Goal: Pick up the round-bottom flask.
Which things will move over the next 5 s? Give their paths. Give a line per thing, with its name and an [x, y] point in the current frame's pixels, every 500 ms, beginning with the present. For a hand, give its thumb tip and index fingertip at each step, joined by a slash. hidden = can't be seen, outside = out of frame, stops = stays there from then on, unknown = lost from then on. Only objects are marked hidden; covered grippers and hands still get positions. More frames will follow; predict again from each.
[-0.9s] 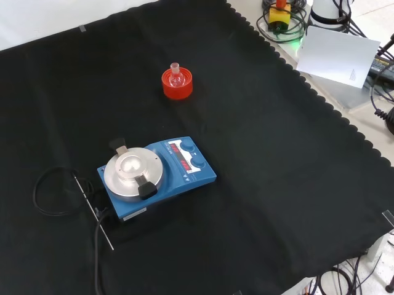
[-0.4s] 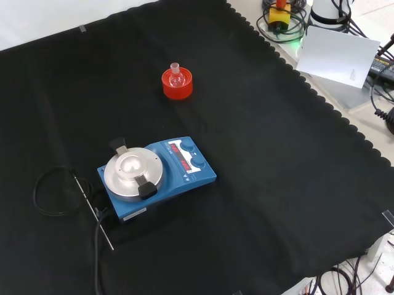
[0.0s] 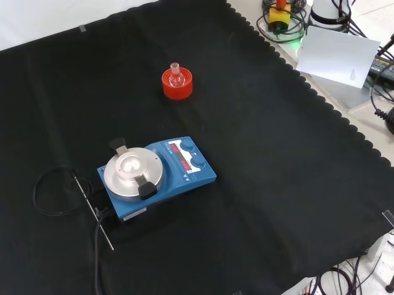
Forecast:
white five-fingered robot hand: outside outside outside outside [190, 34]/[163, 29] [191, 51]/[164, 46] [190, 62]/[164, 57] [187, 65]/[162, 61] [184, 68]/[160, 64] [182, 70]/[161, 65] [181, 71]/[161, 66]

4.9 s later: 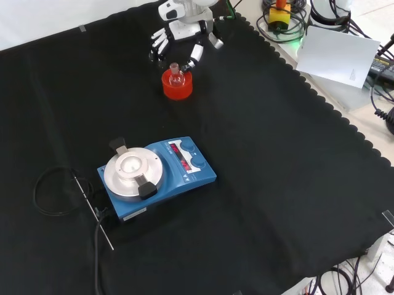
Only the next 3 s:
small glass round-bottom flask: [177, 76] [177, 76] [177, 76] [177, 77] [174, 74] [173, 66] [172, 60]
white five-fingered robot hand: [181, 71]/[161, 66] [181, 72]/[162, 65] [181, 73]/[163, 63] [182, 74]/[165, 66] [182, 73]/[164, 65] [181, 65]/[163, 56] [181, 59]/[163, 49]

